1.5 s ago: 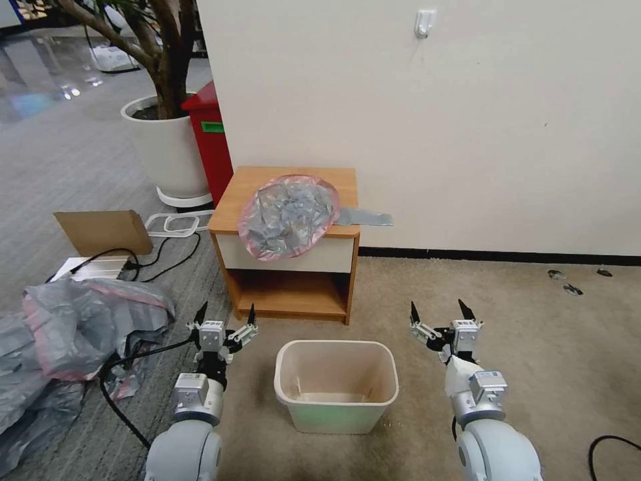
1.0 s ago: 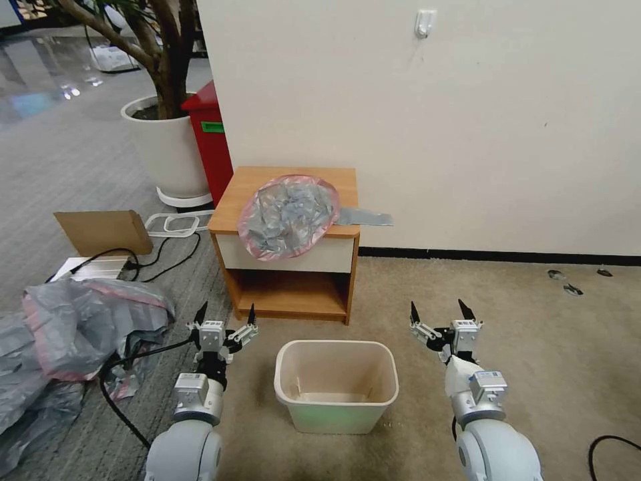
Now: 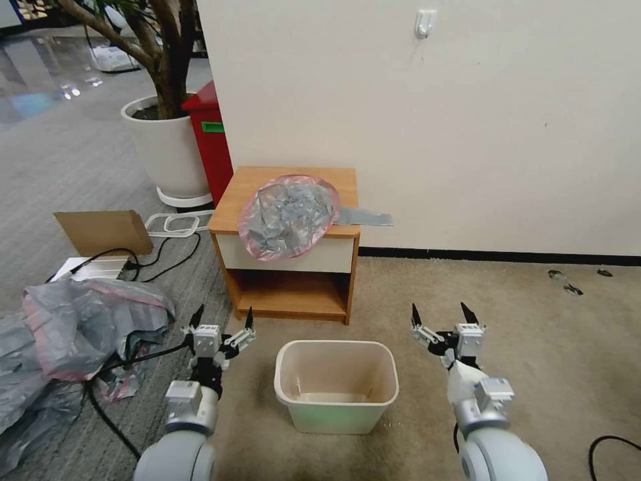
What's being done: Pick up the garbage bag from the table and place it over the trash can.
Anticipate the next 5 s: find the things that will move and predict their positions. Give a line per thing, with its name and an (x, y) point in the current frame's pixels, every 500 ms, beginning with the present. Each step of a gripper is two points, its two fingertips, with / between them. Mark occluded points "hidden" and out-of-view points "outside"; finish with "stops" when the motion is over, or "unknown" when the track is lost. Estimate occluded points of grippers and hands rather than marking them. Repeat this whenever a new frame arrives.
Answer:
gray garbage bag with pink rim: (296, 217) (296, 217) (296, 217) (296, 217) (296, 217) (296, 217) (295, 226) (291, 249) (287, 289) (283, 379) (283, 378)
robot's left gripper: (205, 306)/(252, 307) (190, 313)/(245, 316) (156, 335)/(215, 336) (145, 330)/(205, 331) (144, 332)/(204, 332) (143, 333)/(203, 333) (142, 331)/(203, 331) (153, 329)/(212, 331) (155, 327)/(214, 328) stops
robot's right gripper: (463, 304)/(415, 305) (482, 320)/(428, 312) (470, 303)/(424, 294) (403, 256)/(393, 229) (386, 240)/(384, 212) (384, 223)/(384, 210) (381, 224)/(381, 224) (374, 244)/(374, 244) (341, 277)/(341, 277) (363, 319)/(363, 319) (374, 351)/(374, 351)

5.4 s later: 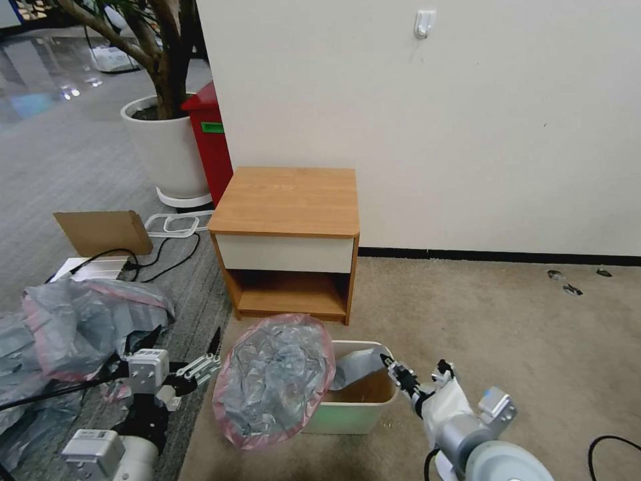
gray garbage bag with pink rim: (282, 380) (279, 379) (285, 378) (290, 378) (296, 378) (305, 382) (314, 385) (319, 381) (321, 371) (324, 361) (325, 357)
beige plastic trash can: (335, 386) (335, 386) (335, 386) (335, 386) (335, 386) (335, 388) (334, 389) (336, 385) (341, 377) (346, 368) (347, 365)
robot's left gripper: (162, 326)/(220, 328) (177, 326)/(233, 329) (205, 338)/(252, 341) (229, 356)/(261, 356) (243, 355)/(274, 356) (258, 357)/(286, 360) (270, 363)/(296, 366) (282, 369)/(287, 369) (285, 346)/(288, 346) (288, 332)/(291, 332) (294, 335)/(297, 335)
robot's right gripper: (389, 366)/(383, 357) (422, 371)/(400, 342) (435, 363)/(409, 328) (440, 356)/(415, 321) (440, 356)/(416, 320) (440, 358)/(416, 322) (441, 359)/(416, 323) (445, 357)/(419, 322) (389, 349)/(352, 339) (382, 341)/(349, 330) (363, 326)/(348, 322)

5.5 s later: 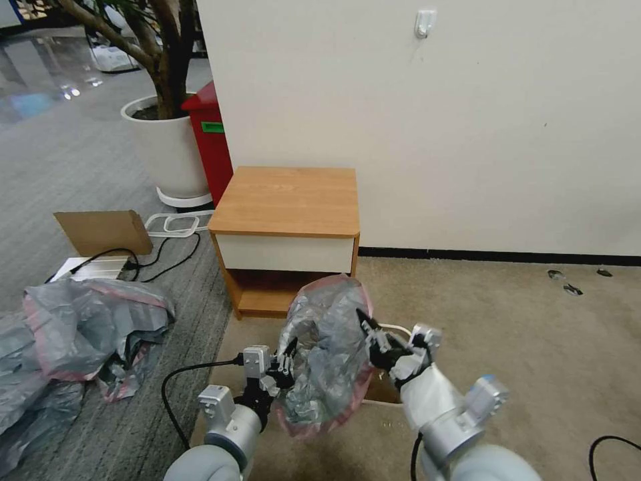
gray garbage bag with pink rim: (325, 355) (336, 348) (340, 344) (340, 346) (339, 345) (331, 337) (324, 333) stops
beige plastic trash can: (349, 363) (349, 360) (345, 354) (336, 347) (330, 342) (325, 336) (321, 333) stops
robot's left gripper: (294, 338)/(296, 338) (299, 340)/(301, 340) (285, 322)/(287, 322) (285, 324)/(287, 323) (278, 323)/(280, 323) (271, 324)/(274, 324) (263, 325)/(265, 324) (267, 320)/(269, 319) stops
robot's right gripper: (361, 310)/(361, 310) (397, 294)/(396, 293) (416, 313)/(416, 313) (417, 322)/(417, 321) (414, 331)/(414, 331) (416, 314)/(408, 305) (423, 322)/(410, 304) (408, 320)/(398, 298) (395, 307)/(392, 297) (397, 304)/(397, 304) (401, 313)/(401, 313)

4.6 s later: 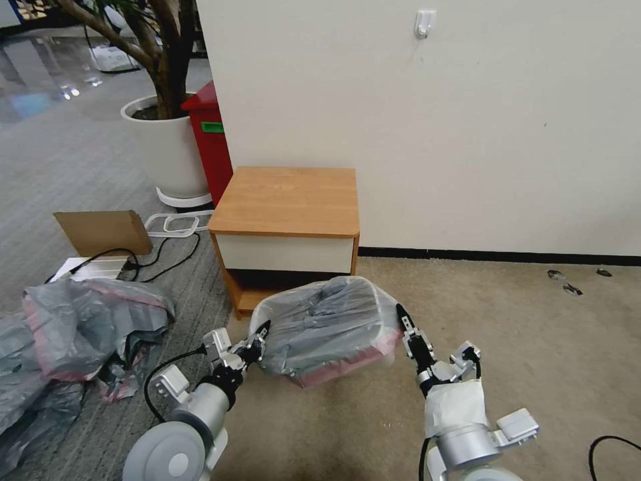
gray garbage bag with pink rim: (325, 330) (326, 328) (326, 327) (320, 324) (311, 336) (318, 340) (328, 337) (339, 337) (349, 339) stops
beige plastic trash can: (324, 331) (324, 330) (324, 329) (317, 326) (311, 338) (317, 341) (326, 338) (336, 339) (346, 341) stops
robot's left gripper: (267, 322)/(269, 321) (268, 320)/(269, 319) (272, 318)/(273, 317) (265, 317)/(267, 316) (256, 320)/(259, 320) (269, 313)/(271, 313) (275, 304)/(278, 305) (288, 300)/(291, 301) (296, 298)/(299, 299) (303, 298)/(306, 299) (292, 302)/(295, 303)
robot's right gripper: (400, 307)/(400, 307) (401, 314)/(400, 313) (402, 326)/(402, 326) (414, 326)/(408, 323) (414, 263)/(387, 262) (304, 306)/(294, 318) (305, 325)/(305, 325) (312, 323)/(312, 323) (320, 322)/(320, 322) (322, 320)/(322, 321) (316, 328)/(316, 329)

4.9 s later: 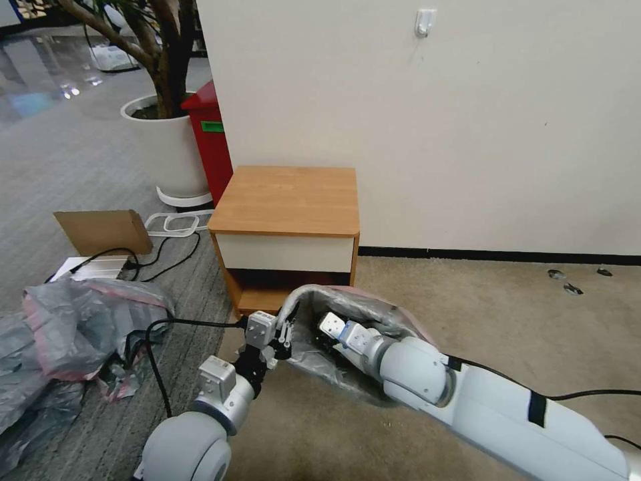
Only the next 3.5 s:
gray garbage bag with pink rim: (354, 343) (345, 341) (347, 366) (350, 392) (351, 412) (346, 410) stops
beige plastic trash can: (351, 345) (340, 344) (343, 369) (346, 395) (346, 415) (340, 414) stops
robot's left gripper: (295, 301)/(298, 302) (286, 315)/(289, 316) (283, 354)/(285, 354) (288, 377)/(291, 376) (280, 381)/(296, 380) (243, 370)/(285, 364) (173, 320)/(228, 325) (172, 326)/(225, 330)
robot's right gripper: (318, 326)/(318, 326) (322, 324)/(322, 324) (385, 298)/(373, 303) (450, 312)/(409, 316) (462, 312)/(411, 315) (462, 315)/(412, 316) (493, 336)/(441, 331) (499, 340)/(446, 334)

